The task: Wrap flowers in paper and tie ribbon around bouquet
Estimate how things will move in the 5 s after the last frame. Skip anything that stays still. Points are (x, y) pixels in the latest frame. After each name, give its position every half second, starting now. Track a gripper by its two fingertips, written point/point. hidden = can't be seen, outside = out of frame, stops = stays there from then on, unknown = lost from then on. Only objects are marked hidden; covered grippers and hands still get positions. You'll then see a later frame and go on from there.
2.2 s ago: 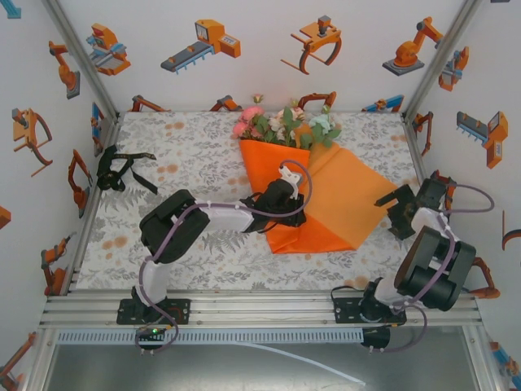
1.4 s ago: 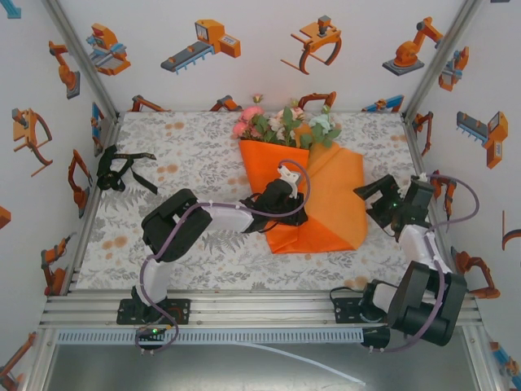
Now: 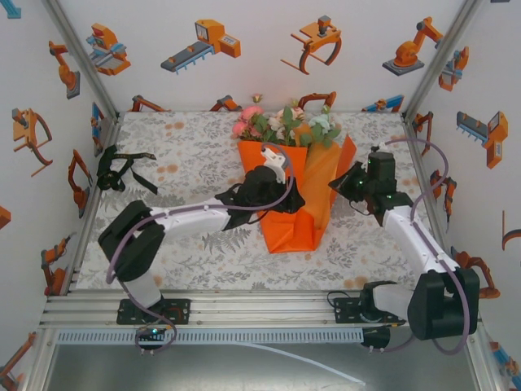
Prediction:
robot's left gripper: (292, 186)/(304, 189) (279, 213)/(289, 216) (281, 211)/(291, 213) (275, 210)/(286, 213) (257, 169)/(267, 168) (283, 168)/(289, 166) (284, 172)/(290, 171) (285, 172)/(291, 171) (287, 173)/(292, 172) (287, 169)/(295, 169) (311, 181)/(319, 184)
robot's right gripper: (340, 175)/(340, 175) (317, 165)/(317, 165) (286, 175)/(290, 177) (282, 179)/(292, 183) (279, 187)/(289, 191) (276, 192)/(284, 195) (296, 202)/(301, 204) (291, 224)/(296, 226) (305, 224)/(309, 226) (302, 220)/(306, 223) (331, 180)/(334, 185)

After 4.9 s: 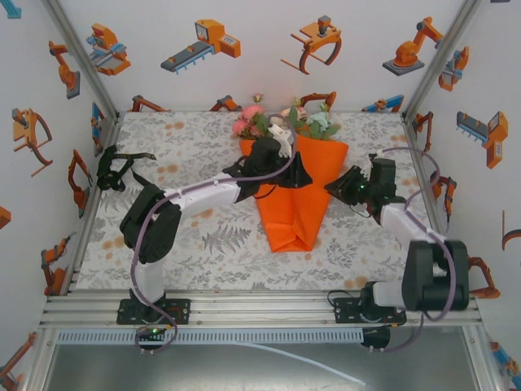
orange wrapping paper: (293, 187) (293, 187) (293, 187) (293, 187) (292, 187) (293, 187) (290, 187) (283, 186) stops
robot's left gripper: (304, 167)/(312, 168) (293, 216)/(300, 219) (292, 217)/(299, 219) (289, 215)/(300, 218) (281, 187)/(297, 189) (297, 195)/(300, 195) (294, 197)/(294, 197) (272, 203)/(272, 203) (275, 203)/(275, 203) (277, 202)/(277, 202) (273, 200)/(281, 197)
robot's right gripper: (334, 178)/(338, 182) (328, 173)/(332, 178) (341, 155)/(346, 161) (346, 148)/(356, 158) (329, 186)/(340, 196) (326, 184)/(337, 193) (329, 177)/(340, 186) (329, 179)/(340, 187) (293, 196)/(307, 197) (273, 232)/(288, 220) (282, 224)/(290, 219)

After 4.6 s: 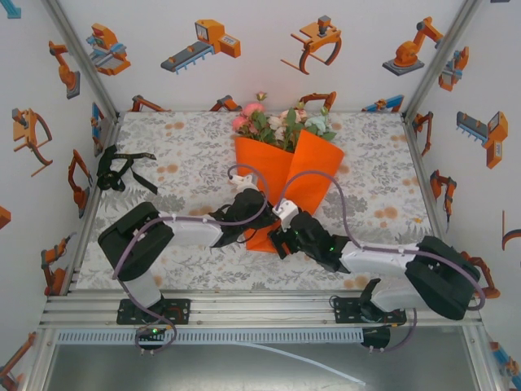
robot's left gripper: (276, 202)/(276, 202) (274, 195)/(283, 193) (265, 186)/(273, 187) (290, 214)/(295, 215) (290, 213)/(295, 214) (271, 198)/(283, 198) (281, 191)/(287, 190) (269, 200)/(273, 200) (266, 203)/(269, 203) (257, 190)/(264, 189) (275, 195)/(279, 194)
robot's right gripper: (270, 233)/(286, 221) (287, 222)/(291, 219) (306, 218)/(306, 218) (306, 220)/(307, 220) (289, 227)/(295, 224) (283, 231)/(294, 226) (276, 236)/(287, 229) (275, 231)/(290, 224) (290, 209)/(297, 209) (280, 223)/(284, 222) (276, 221)/(280, 220)

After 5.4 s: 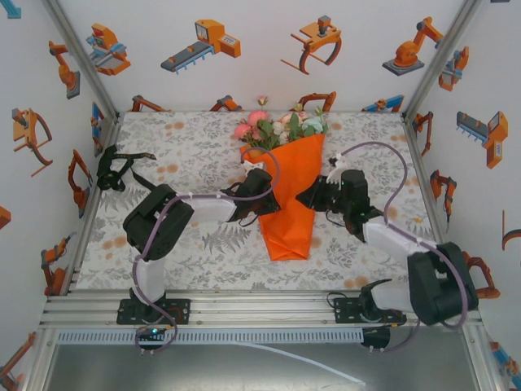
robot's left gripper: (274, 197)/(278, 196) (272, 199)/(276, 198) (272, 199)/(276, 198) (274, 200)/(281, 199) (304, 203)/(312, 205) (291, 227)/(297, 229) (291, 227)/(296, 228) stops
robot's right gripper: (302, 185)/(307, 186) (312, 168)/(315, 170) (323, 143)/(326, 146) (331, 130)/(334, 134) (325, 169)/(329, 172) (316, 173)/(320, 177) (328, 146)/(332, 150) (337, 145)/(342, 149) (314, 224)/(314, 224) (313, 214)/(313, 214) (312, 208)/(312, 208)

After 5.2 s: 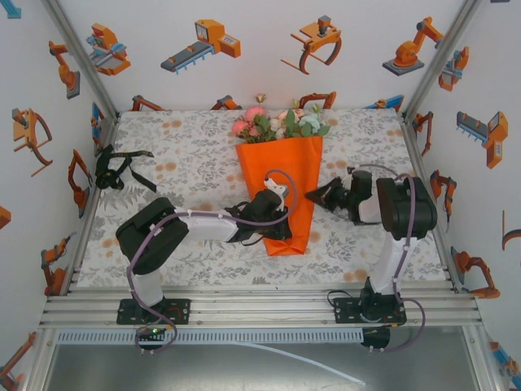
robot's left gripper: (289, 222)/(294, 223) (289, 222)/(294, 223) (288, 224)/(296, 227) (287, 224)/(294, 226) (287, 224)/(294, 226) (287, 222)/(295, 225) (281, 228)/(288, 230) (276, 223)/(290, 227) (269, 208)/(285, 212) (214, 178)/(232, 174) (132, 168)/(147, 156)
robot's right gripper: (316, 188)/(316, 188) (323, 169)/(323, 169) (334, 147)/(334, 147) (309, 228)/(309, 228) (301, 239)/(301, 239) (304, 221)/(304, 221) (304, 235)/(304, 235) (308, 209)/(308, 209) (308, 211)/(310, 212) (307, 196)/(312, 198) (310, 184)/(323, 187)

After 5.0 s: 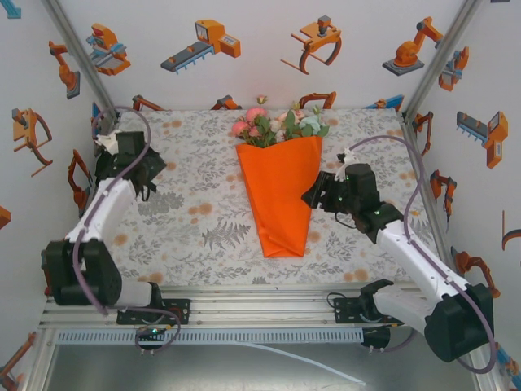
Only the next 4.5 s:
black ribbon: (120, 169) (120, 169) (120, 168) (129, 166) (158, 177) (173, 183) (179, 186) (243, 200) (261, 210) (262, 211)
robot's left gripper: (133, 168)/(148, 156) (125, 161)/(140, 152) (123, 159)/(123, 159) (162, 117)/(162, 117) (249, 146)/(249, 146) (259, 158)/(259, 158) (244, 158)/(264, 159) (109, 153)/(135, 142) (114, 174)/(136, 163) (112, 166)/(127, 158)
robot's right gripper: (310, 184)/(323, 187) (309, 181)/(322, 183) (309, 181)/(323, 183) (309, 176)/(323, 178) (287, 170)/(298, 168) (262, 192)/(272, 183) (274, 178)/(274, 178) (418, 166)/(418, 166) (448, 163)/(454, 184) (359, 174)/(373, 187)

